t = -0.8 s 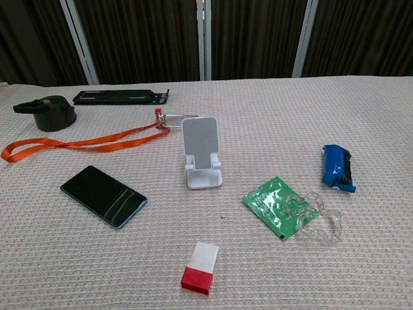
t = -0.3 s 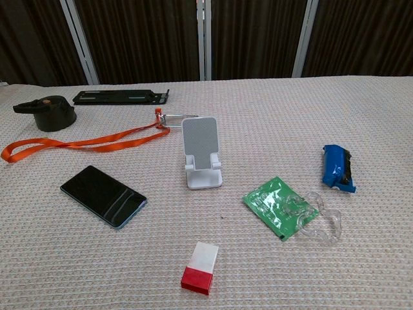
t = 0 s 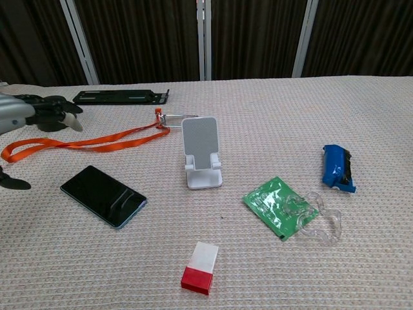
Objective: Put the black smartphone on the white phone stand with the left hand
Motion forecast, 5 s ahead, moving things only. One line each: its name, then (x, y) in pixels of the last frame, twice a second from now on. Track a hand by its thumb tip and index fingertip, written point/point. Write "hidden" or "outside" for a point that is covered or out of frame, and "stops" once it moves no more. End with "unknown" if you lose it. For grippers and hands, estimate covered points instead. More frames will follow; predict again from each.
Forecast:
black smartphone: (103, 196) (103, 196) (104, 196) (106, 158) (134, 110) (181, 95) (194, 113) (195, 120) (198, 124) (195, 127) (193, 127)
left robot hand: (29, 187)/(81, 129) (75, 207)/(123, 169) (84, 212)/(124, 178) (90, 174)/(129, 142) (116, 126)/(159, 102) (161, 111)/(206, 105) (174, 130)/(220, 129) (176, 138)/(221, 136) (182, 142)/(242, 142) (182, 113)/(256, 106) (90, 74)/(140, 56)

